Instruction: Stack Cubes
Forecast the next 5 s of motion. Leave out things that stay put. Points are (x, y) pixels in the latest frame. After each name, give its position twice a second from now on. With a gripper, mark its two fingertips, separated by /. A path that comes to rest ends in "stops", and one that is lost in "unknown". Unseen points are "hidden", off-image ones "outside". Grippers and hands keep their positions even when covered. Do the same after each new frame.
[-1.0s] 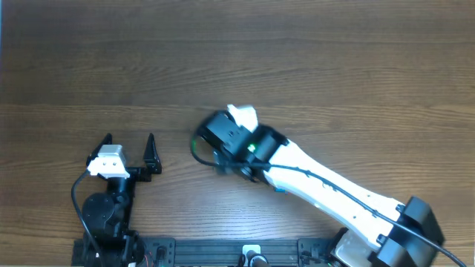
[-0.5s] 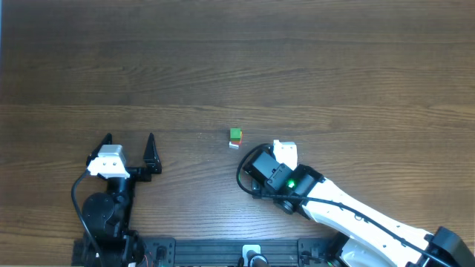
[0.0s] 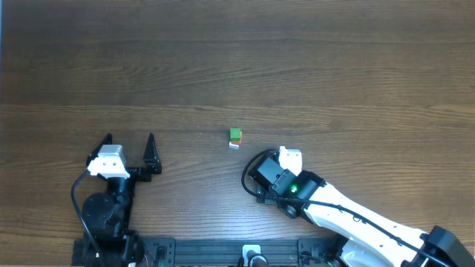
right gripper: (269, 187)/(293, 187) (271, 187)/(290, 187) (274, 187)/(286, 187) (275, 187)/(286, 187) (275, 187)/(286, 187) (253, 156)/(264, 156) (234, 129)/(246, 129) (233, 127)/(245, 127) (231, 129)/(243, 129) (230, 131)/(242, 131) (226, 131)/(246, 131)

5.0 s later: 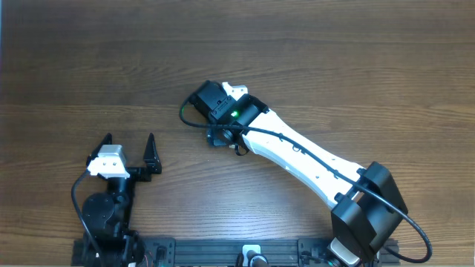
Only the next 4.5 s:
right gripper: (226, 131)/(246, 131) (240, 91)/(277, 91) (314, 88)/(357, 90) (339, 115)/(386, 118) (340, 128)/(387, 134) (337, 132)/(384, 137) (334, 132)/(380, 136) (331, 132)/(377, 135) stops

